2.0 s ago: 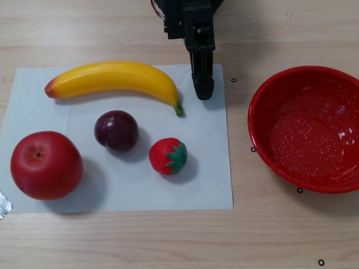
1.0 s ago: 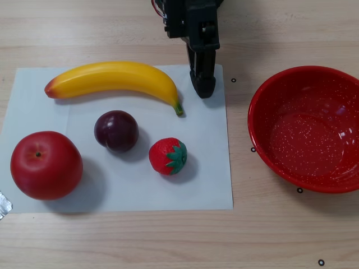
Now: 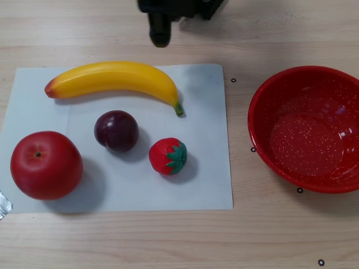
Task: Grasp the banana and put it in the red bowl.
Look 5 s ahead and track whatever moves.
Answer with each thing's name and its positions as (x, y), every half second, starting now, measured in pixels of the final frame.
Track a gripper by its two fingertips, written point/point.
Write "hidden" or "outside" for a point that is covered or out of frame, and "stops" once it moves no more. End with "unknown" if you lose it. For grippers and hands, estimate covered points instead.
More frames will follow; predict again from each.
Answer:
yellow banana: (116, 80) (116, 80) (116, 80) (116, 80) (116, 80) (114, 78) (111, 75) (119, 72) (168, 65) (218, 58) (267, 52)
dark purple plum: (116, 131) (116, 131) (116, 131) (116, 134) (115, 138) stops
black robot gripper: (160, 45)/(160, 40) (138, 63)/(139, 36) (116, 80)/(118, 31) (118, 95)/(120, 41) (121, 110)/(121, 52) (119, 109)/(120, 56) (114, 99)/(117, 55) (121, 90)/(122, 54) (173, 84)/(163, 46) (226, 77)/(203, 39) (277, 72)/(245, 35)

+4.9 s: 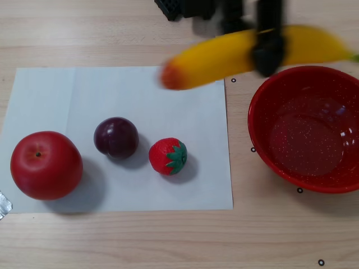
yellow banana: (257, 53) (307, 52) (326, 95) (319, 117) (320, 122) (321, 122) (320, 128) (321, 124) (320, 122) (320, 123) (320, 128)
black robot gripper: (268, 72)/(236, 34) (314, 72)/(282, 42) (339, 112)/(302, 87) (342, 121)/(292, 97) (323, 90)/(290, 75) (290, 38)/(278, 33) (230, 25)/(226, 21) (213, 74)/(210, 69) (211, 107)/(208, 101) (208, 100)/(205, 94) (207, 98)/(204, 93)

